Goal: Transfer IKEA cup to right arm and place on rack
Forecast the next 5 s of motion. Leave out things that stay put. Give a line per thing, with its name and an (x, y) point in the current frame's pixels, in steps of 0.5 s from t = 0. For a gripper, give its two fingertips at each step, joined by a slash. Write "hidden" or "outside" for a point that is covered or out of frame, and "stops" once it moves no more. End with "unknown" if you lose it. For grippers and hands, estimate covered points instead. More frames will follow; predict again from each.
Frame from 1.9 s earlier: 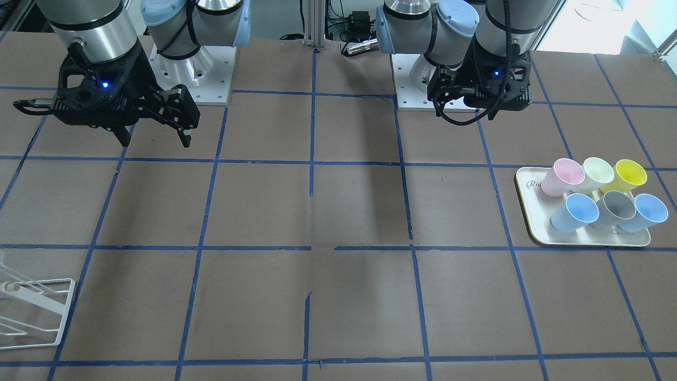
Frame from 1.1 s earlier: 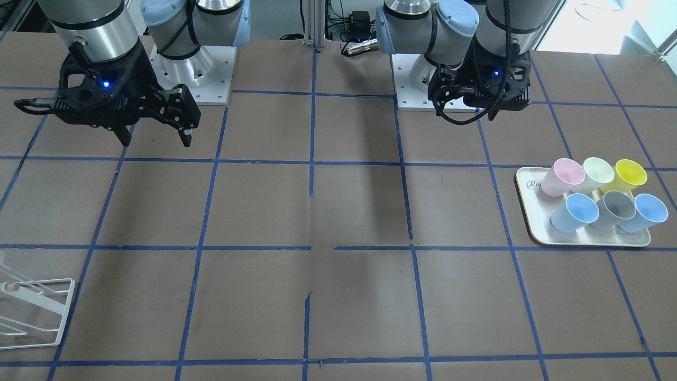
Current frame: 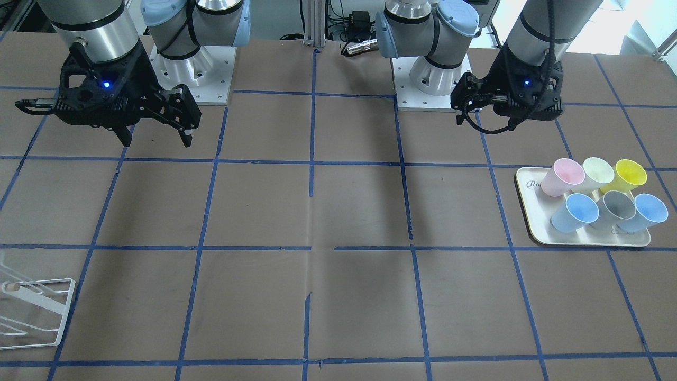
light blue cup: (574, 213) (574, 213) (574, 213) (574, 213) (574, 213) (574, 213) (574, 213) (574, 213) (574, 212) (572, 211) (540, 204)
robot's left gripper: (507, 128)/(461, 122) (553, 142)/(507, 130) (608, 165)/(563, 148) (634, 189)/(592, 169) (636, 212)/(598, 189) (627, 224)/(592, 200) (617, 231)/(585, 207) (607, 232)/(580, 211) (592, 225)/(585, 220) (588, 221)/(587, 220) (559, 215)/(558, 214)

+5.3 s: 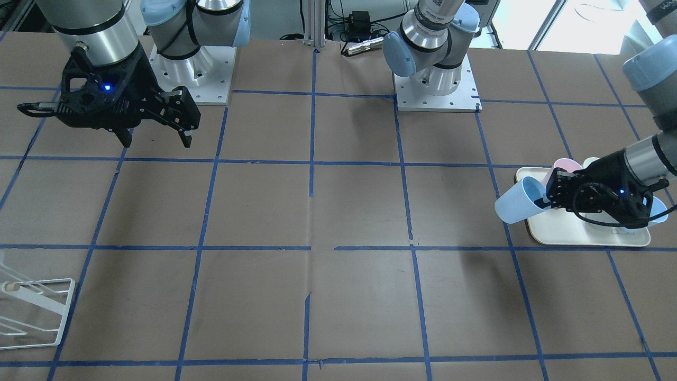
light blue cup: (521, 200) (469, 165) (416, 130) (368, 99) (336, 82) (318, 74) (312, 73) (306, 72) stops
robot's left gripper: (536, 208)/(535, 207) (505, 182)/(504, 181) (435, 152)/(435, 151) (377, 104)/(377, 104) (344, 89)/(344, 88) (327, 83)/(326, 82) (320, 82)/(320, 82) (316, 80)/(315, 80) stops
robot's right gripper: (186, 143)/(130, 143) (182, 142)/(126, 142) (207, 131)/(153, 151) (205, 132)/(160, 168) (226, 103)/(193, 151) (253, 64)/(234, 112) (267, 37)/(253, 82) (275, 26)/(264, 68) (279, 24)/(268, 68) (282, 31)/(271, 76) (295, 38)/(285, 85)

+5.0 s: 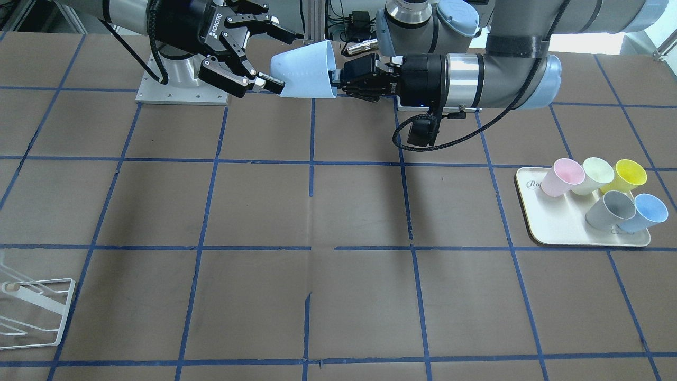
light blue cup: (305, 71) (305, 70) (305, 70) (305, 69) (306, 68) (299, 77) (263, 111) (165, 150) (67, 188) (26, 213) (15, 230)
robot's left gripper: (315, 79)/(315, 78) (315, 78)/(315, 77) (315, 78)/(315, 77) (316, 78)/(316, 78) (318, 79)/(316, 74) (339, 87)/(334, 69) (377, 98)/(372, 81) (435, 120)/(409, 111) (496, 122)/(456, 121) (495, 118)/(450, 118) (477, 117)/(431, 114)
robot's right gripper: (295, 39)/(285, 85) (296, 50)/(286, 98) (300, 51)/(291, 98) (304, 57)/(298, 94) (304, 55)/(298, 92) (302, 58)/(295, 94) (268, 95)/(257, 128) (167, 140)/(144, 167) (66, 178)/(34, 202) outside outside

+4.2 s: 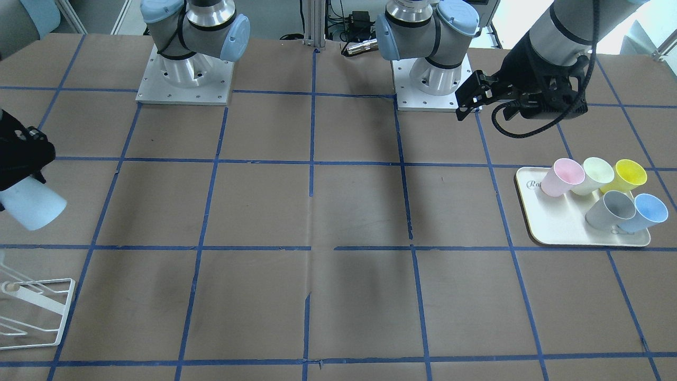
light blue cup: (33, 202) (22, 219) (11, 236) (2, 252) (4, 260) (11, 263) (18, 266) stops
robot's left gripper: (502, 118)/(459, 117) (489, 119)/(443, 118) (473, 117)/(426, 113) (484, 121)/(437, 118) (487, 118)/(441, 116) stops
robot's right gripper: (36, 184)/outside outside outside outside outside outside outside (54, 206)/outside (155, 148)/(96, 156) (173, 135)/(116, 139) (182, 137)/(124, 140)

